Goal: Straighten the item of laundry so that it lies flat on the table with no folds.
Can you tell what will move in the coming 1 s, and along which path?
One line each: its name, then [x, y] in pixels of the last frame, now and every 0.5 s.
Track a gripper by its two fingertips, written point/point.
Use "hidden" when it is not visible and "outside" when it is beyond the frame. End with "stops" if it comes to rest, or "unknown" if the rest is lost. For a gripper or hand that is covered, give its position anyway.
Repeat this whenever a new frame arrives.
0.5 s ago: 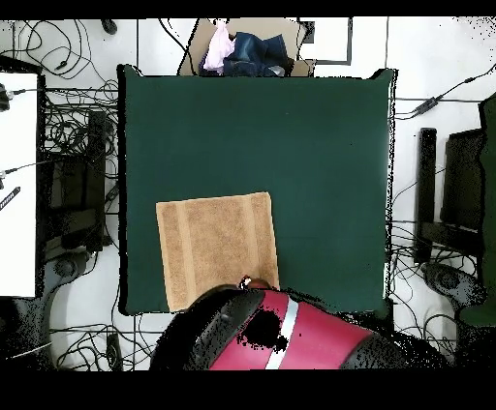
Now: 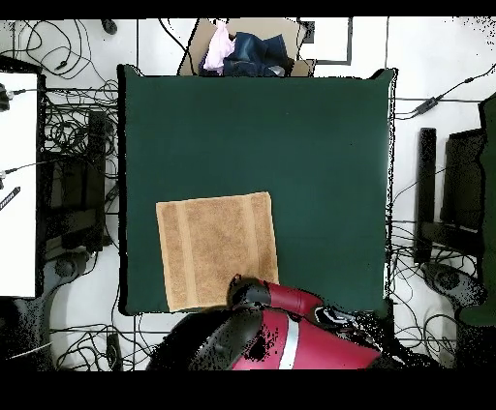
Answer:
gripper: [248, 288]/[248, 288] [239, 284]/[239, 284] [231, 289]/[231, 289]

